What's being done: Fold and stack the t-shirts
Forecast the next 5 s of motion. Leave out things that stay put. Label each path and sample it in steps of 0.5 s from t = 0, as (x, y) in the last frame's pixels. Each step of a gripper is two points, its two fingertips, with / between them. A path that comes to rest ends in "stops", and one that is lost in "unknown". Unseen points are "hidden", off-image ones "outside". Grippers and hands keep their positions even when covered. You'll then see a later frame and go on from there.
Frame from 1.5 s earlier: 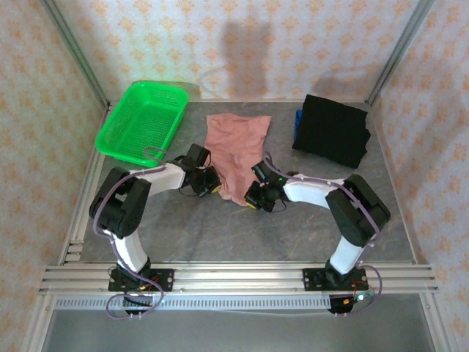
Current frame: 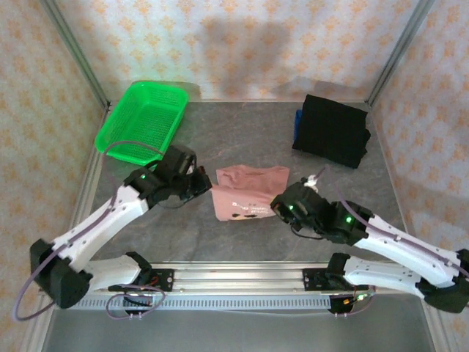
pink printed t-shirt: (249, 193) (253, 192) (253, 189) (252, 186) (252, 186) (252, 186) (252, 186) (252, 186) (248, 184) (251, 183) (266, 167)
robot's left gripper: (209, 185)/(209, 185) (220, 168)/(220, 168) (222, 160)/(222, 160) (207, 143)/(227, 133) (191, 168)/(215, 163) (176, 202)/(199, 195) (176, 205)/(200, 198) (176, 201)/(200, 193) (159, 194)/(184, 187) (145, 196)/(171, 188) (142, 197)/(168, 189)
robot's right gripper: (273, 203)/(273, 203) (283, 186)/(283, 186) (280, 174)/(280, 174) (275, 146)/(294, 160) (290, 193)/(310, 208) (290, 208)/(309, 225) (282, 203)/(301, 219) (269, 186)/(289, 198) (261, 175)/(278, 182) (268, 176)/(269, 176) (280, 152)/(281, 152)

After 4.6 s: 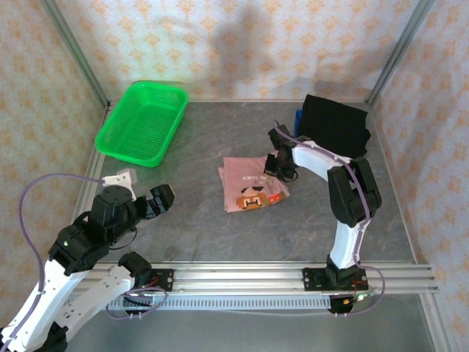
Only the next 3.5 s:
pink printed t-shirt: (252, 183) (270, 163) (284, 125) (311, 125) (329, 127) (331, 133) (333, 136) (333, 136)
robot's left gripper: (144, 196)/(169, 188) (142, 197)/(168, 189) (139, 198)/(165, 190) (137, 199)/(163, 191) (139, 199)/(166, 192) (141, 199)/(169, 191) (124, 181)/(152, 170) (126, 183)/(152, 175)
robot's right gripper: (272, 174)/(273, 175) (282, 146)/(283, 146) (288, 107)/(289, 107) (320, 101)/(321, 101) (347, 117)/(352, 121) (355, 120)/(372, 137) (327, 174)/(349, 188) (327, 169)/(351, 180)

